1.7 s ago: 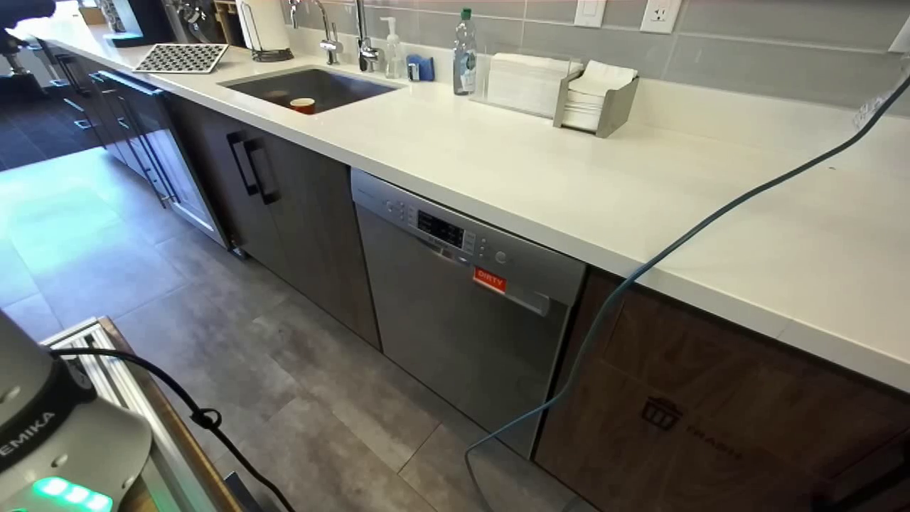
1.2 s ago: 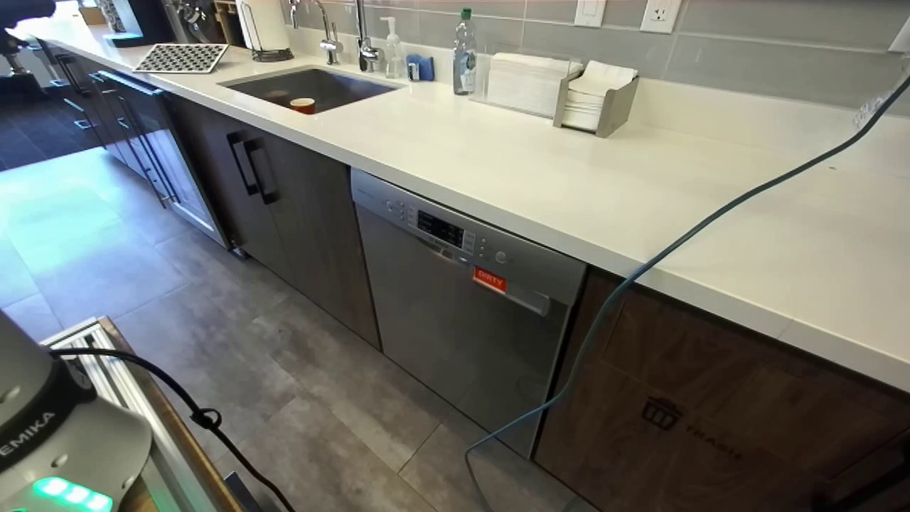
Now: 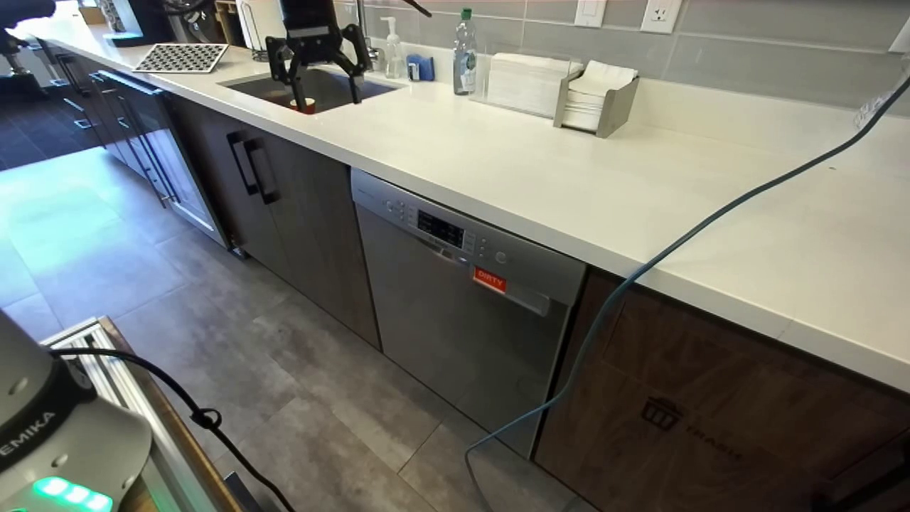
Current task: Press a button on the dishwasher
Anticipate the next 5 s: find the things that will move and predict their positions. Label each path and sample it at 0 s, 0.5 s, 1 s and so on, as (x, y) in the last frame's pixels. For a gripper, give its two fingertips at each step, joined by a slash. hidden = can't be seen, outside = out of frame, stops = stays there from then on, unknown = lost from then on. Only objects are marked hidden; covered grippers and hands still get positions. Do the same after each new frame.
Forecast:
gripper: (360, 103)/(310, 110) (372, 118)/(324, 125) (366, 126)/(319, 133) (348, 154)/(304, 167) (353, 172)/(311, 189) (358, 176)/(315, 194) (358, 176)/(315, 194) (352, 180)/(310, 199) (354, 188)/(314, 210) (366, 198)/(340, 214) (369, 211)/(363, 215)

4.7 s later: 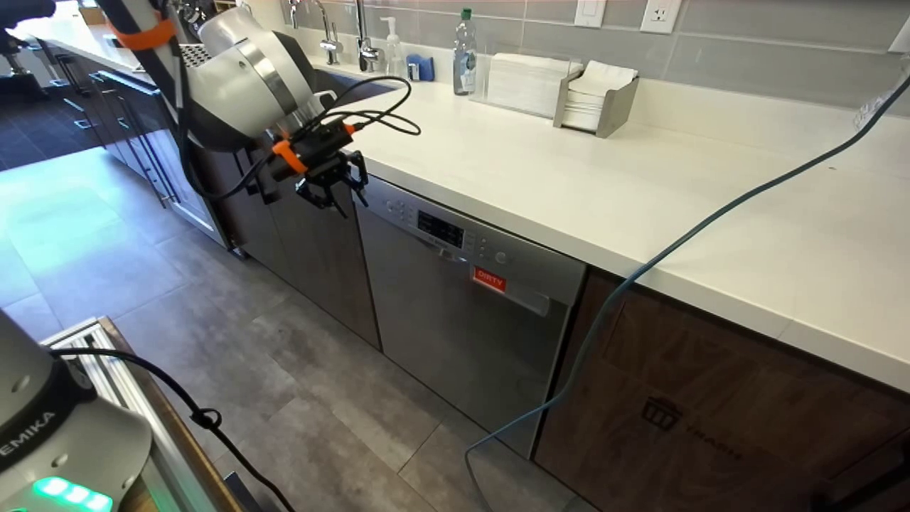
gripper: (367, 203)/(348, 214) (370, 213)/(370, 213) (378, 209)/(378, 209) (384, 206)/(384, 207) (389, 204)/(389, 204) (393, 203)/(393, 204) stops

